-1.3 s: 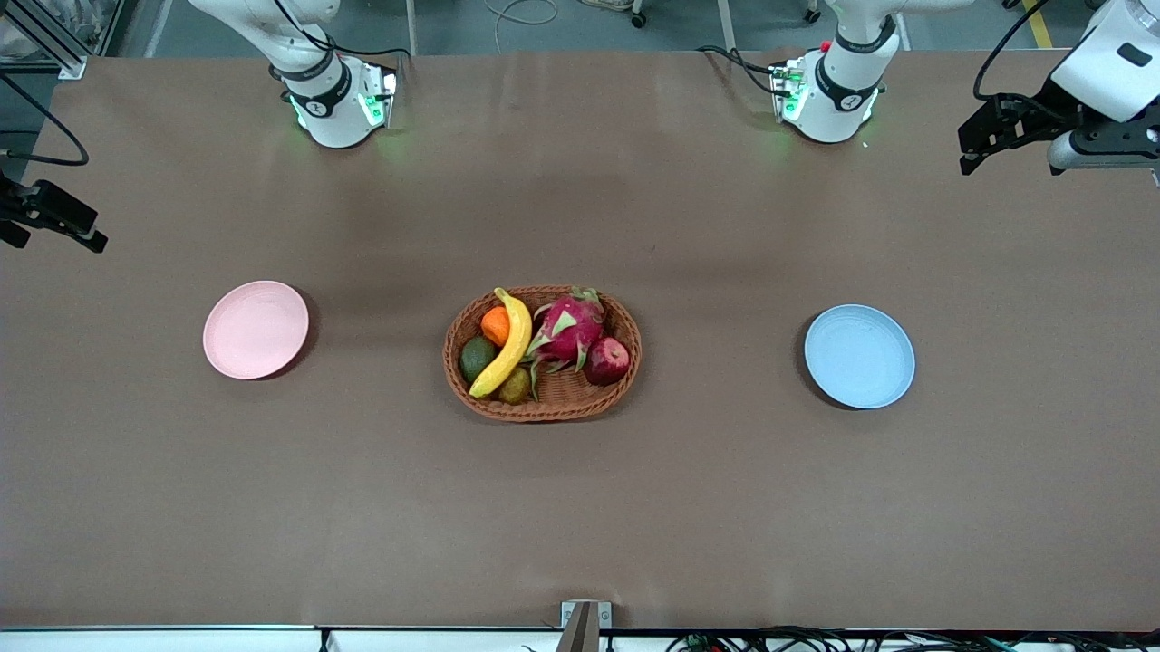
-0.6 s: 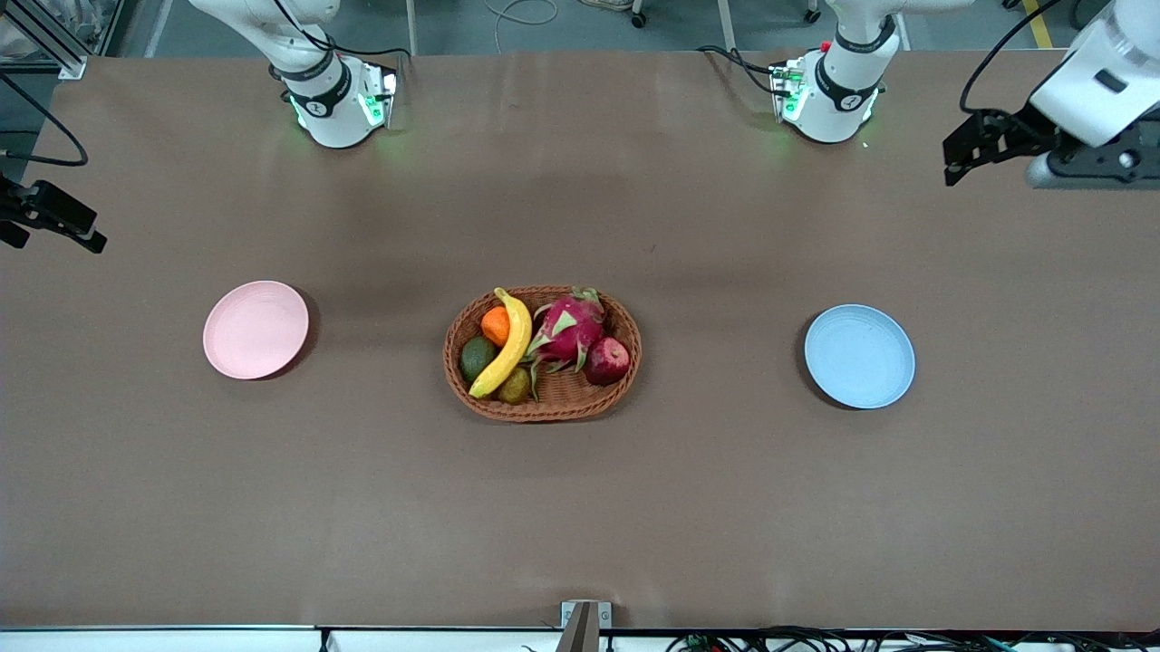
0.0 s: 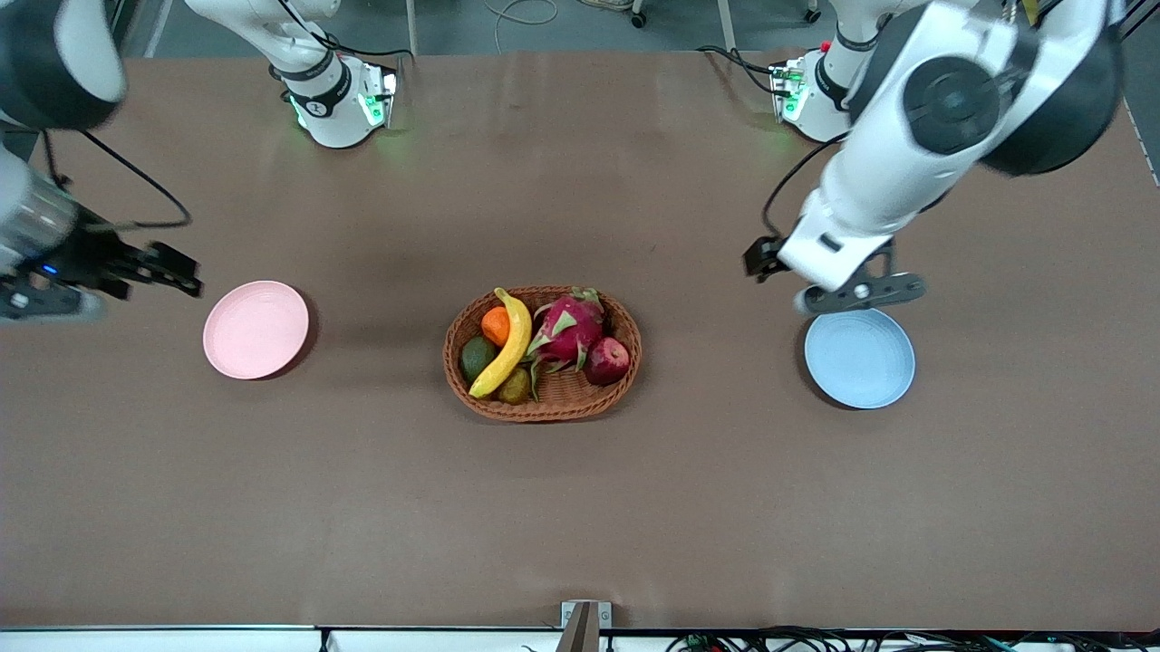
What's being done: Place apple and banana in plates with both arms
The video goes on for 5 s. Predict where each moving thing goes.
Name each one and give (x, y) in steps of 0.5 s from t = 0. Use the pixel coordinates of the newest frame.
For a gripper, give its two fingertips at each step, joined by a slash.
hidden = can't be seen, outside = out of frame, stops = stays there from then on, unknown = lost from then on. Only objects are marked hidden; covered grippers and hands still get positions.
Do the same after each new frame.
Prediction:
yellow banana: (509, 344) (509, 344) (509, 344) (509, 344) (509, 344) (477, 352) (422, 359) (269, 350) (221, 331) (236, 316) (249, 316)
red apple: (607, 360) (607, 360) (607, 360) (607, 360) (607, 360) (629, 361) (669, 362) (792, 358) (852, 360) stops
robot's left gripper: (762, 276)/(827, 267) (661, 322)/(714, 299) (600, 360)/(637, 327) (595, 365)/(625, 329) (592, 374)/(618, 337) (591, 378)/(612, 347) (651, 372)/(679, 339) (792, 373)/(825, 345) (843, 373)/(876, 350) stops
robot's right gripper: (129, 292)/(196, 290) (346, 334)/(401, 342) (450, 339)/(496, 360) (478, 350)/(515, 372) (489, 352)/(521, 371) (494, 360)/(511, 371) (402, 372)/(421, 384) (236, 362)/(258, 366) (214, 338)/(234, 339) (235, 326)/(255, 327) (244, 324)/(262, 325)

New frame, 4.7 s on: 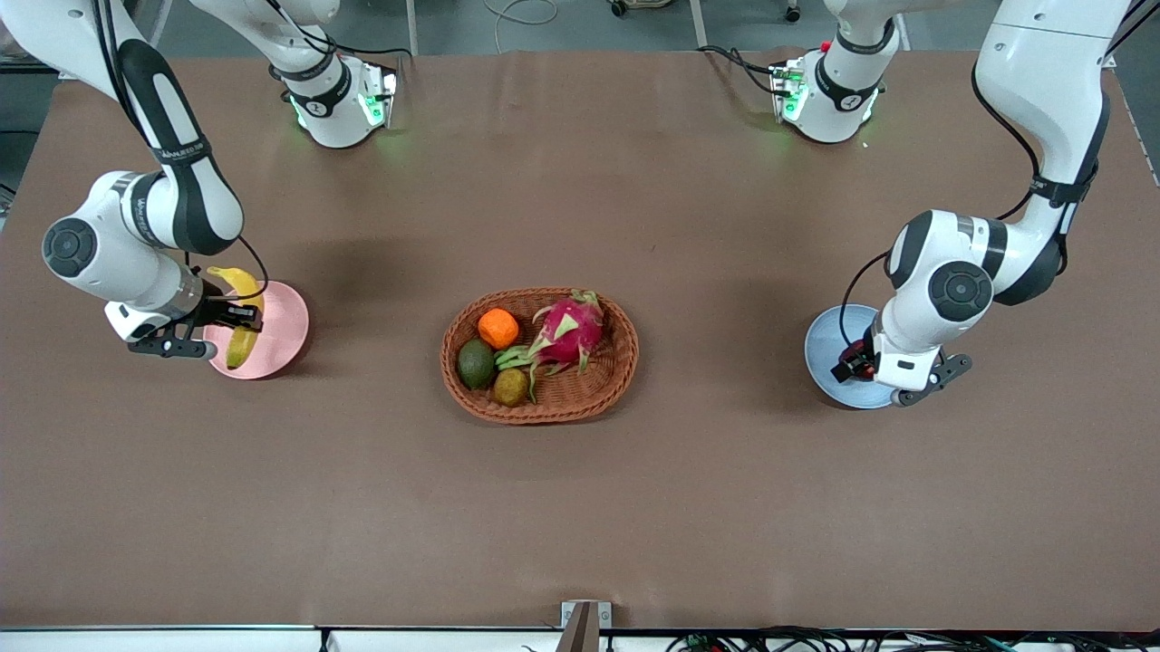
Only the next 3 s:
robot's left gripper: (845, 373)/(883, 349) (853, 381)/(895, 355) (912, 364)/(974, 344) (963, 289)/(1041, 276) (962, 198)/(1046, 197) (956, 171)/(1038, 170) (960, 173)/(1041, 171)
robot's right gripper: (238, 325)/(257, 327) (250, 326)/(269, 328) (202, 322)/(249, 325) (35, 286)/(103, 293) outside/(72, 297) (5, 278)/(79, 286) (29, 246)/(99, 252)

